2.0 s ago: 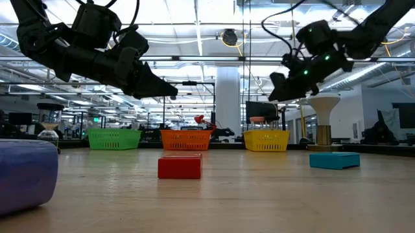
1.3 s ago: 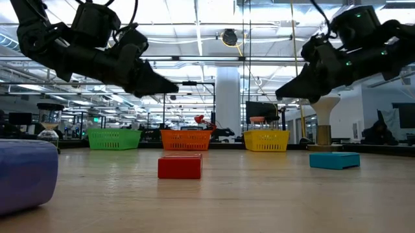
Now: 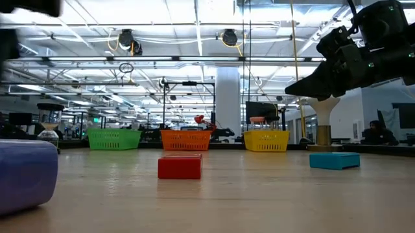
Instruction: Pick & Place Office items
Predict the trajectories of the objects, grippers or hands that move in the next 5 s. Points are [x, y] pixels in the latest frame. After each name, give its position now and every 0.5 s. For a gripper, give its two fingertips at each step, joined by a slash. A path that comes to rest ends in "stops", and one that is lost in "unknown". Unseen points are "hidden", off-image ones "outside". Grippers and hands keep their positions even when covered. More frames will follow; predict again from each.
green pencil sharpener: hidden hidden hidden hidden [130, 82] [193, 94] [229, 121] [231, 135] [233, 140] [233, 146] [234, 150]
robot's left gripper: outside outside outside outside [148, 88]/[147, 83] [205, 99]/[204, 97] [236, 126]/[237, 126] [237, 137]/[238, 137] [242, 145]/[243, 147] [241, 147]/[243, 149] [238, 148]/[241, 149]
robot's right gripper: [285, 88]/[285, 89] [287, 91]/[286, 91] [287, 91]/[286, 91] [287, 91]/[286, 91] [287, 91]/[286, 91] [284, 93]/[284, 94] [260, 107]/[259, 107] [247, 126]/[247, 126] [243, 130]/[243, 130] [240, 125]/[240, 126] [240, 127]/[240, 127]

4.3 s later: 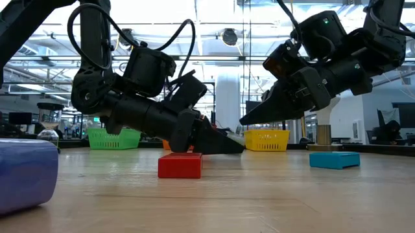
green pencil sharpener: [233, 144] [234, 150] [234, 150] [235, 150] [235, 150] [235, 150] [225, 135] [168, 99] [110, 101] [105, 125] [105, 135]
robot's left gripper: [241, 147]/[243, 148] [240, 149]/[242, 150] [234, 132]/[236, 129] [235, 126]/[237, 125] [237, 130]/[239, 128] [239, 141]/[242, 141] [241, 147]/[242, 148] [168, 93]/[170, 92] [112, 101]/[119, 100] [105, 124]/[112, 125] [106, 137]/[114, 138]
robot's right gripper: [240, 124]/[239, 124] [240, 126]/[240, 126] [244, 123]/[244, 124] [286, 128]/[285, 127] [301, 118]/[300, 118] [301, 117]/[300, 117] [301, 117]/[300, 117] [300, 117]/[300, 117] [295, 107]/[294, 107] stops

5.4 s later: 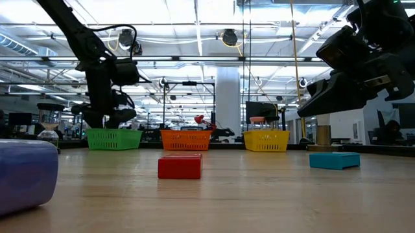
teal box: [335, 161] [335, 161] [335, 161] [335, 161] [335, 161] [335, 161] [335, 161] [328, 152] [311, 132] [293, 111] [251, 112]
robot's left gripper: [104, 138]/[114, 141] [103, 134]/[113, 137] [121, 114]/[126, 115] [157, 90]/[157, 89] [163, 81]/[163, 80] stops
robot's right gripper: [299, 111]/[298, 112] [298, 110]/[298, 110] [296, 106]/[295, 106] [281, 73]/[281, 73] [276, 92]/[275, 93] [303, 85]/[300, 89] [334, 94]/[317, 96] [361, 121]/[322, 118] [361, 171]/[323, 162] [329, 141]/[314, 140] [236, 95]/[238, 97]

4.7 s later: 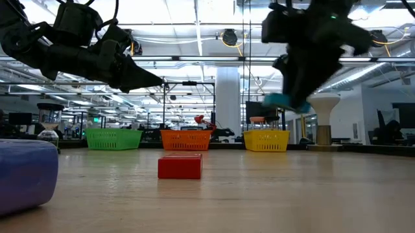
teal box: [287, 103] [228, 118] [203, 102] [196, 118] [193, 129] [193, 133] hidden hidden hidden hidden hidden
robot's left gripper: [163, 81]/[163, 80] [163, 81]/[163, 80] [163, 81]/[163, 80] [163, 81]/[163, 80] [163, 81]/[163, 80] [163, 81]/[163, 80] [163, 81]/[163, 80] [163, 81]/[163, 80] [163, 81]/[163, 80] [165, 72]/[165, 70] [163, 76]/[163, 74]
robot's right gripper: [292, 109]/[284, 110] [221, 117]/[224, 117] [203, 110]/[208, 110] [197, 124]/[200, 122] [194, 130]/[197, 129] [197, 135]/[200, 133] [199, 134]/[202, 130] [208, 115]/[208, 115] [238, 106]/[238, 106] [261, 98]/[261, 98] [265, 93]/[265, 93]

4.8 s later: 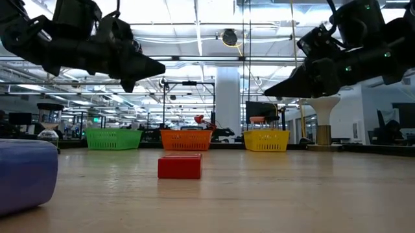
purple pencil sharpener: [26, 176] [26, 176] [26, 176] [26, 176] [26, 176] [23, 173] [104, 137] [185, 130] [219, 150] stops
robot's left gripper: [166, 68]/[166, 66] [151, 57]/[150, 54] [122, 24]/[121, 15] [17, 56]/outside [5, 109]/[5, 62] outside [83, 144]/[83, 151] [204, 124]/[208, 129] [213, 156]/[217, 161] [195, 145]/[199, 155] [204, 136]/[210, 136]
robot's right gripper: [264, 93]/[264, 93] [268, 103]/[268, 103] [277, 113]/[277, 113] [279, 114]/[279, 114] [279, 113]/[279, 113] [278, 112]/[278, 112] [278, 112]/[278, 112] [279, 113]/[279, 113] [279, 113]/[279, 113] [275, 105]/[272, 107] [252, 122]/[236, 123]

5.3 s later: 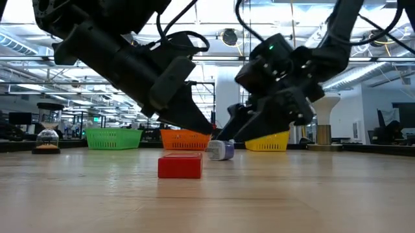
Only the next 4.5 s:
purple pencil sharpener: [220, 150] [217, 138] [214, 125] [212, 120] [211, 119] [186, 123] [143, 130] [131, 136] [121, 143] [122, 147]
robot's left gripper: [210, 130]/[213, 130] [204, 128]/[213, 128] [191, 128]/[206, 131] [203, 113]/[217, 109] [209, 114]/[216, 112] [206, 114]/[213, 113] [145, 124]/[148, 123] [122, 135]/[125, 135] [121, 138]/[125, 138] [118, 133]/[123, 133]
robot's right gripper: [231, 141]/[216, 141] [222, 159]/[211, 159] [213, 142]/[207, 142] [208, 122]/[202, 123] [207, 121]/[201, 122] [210, 138]/[202, 137] [234, 158]/[227, 150] [231, 148]/[227, 145] stops

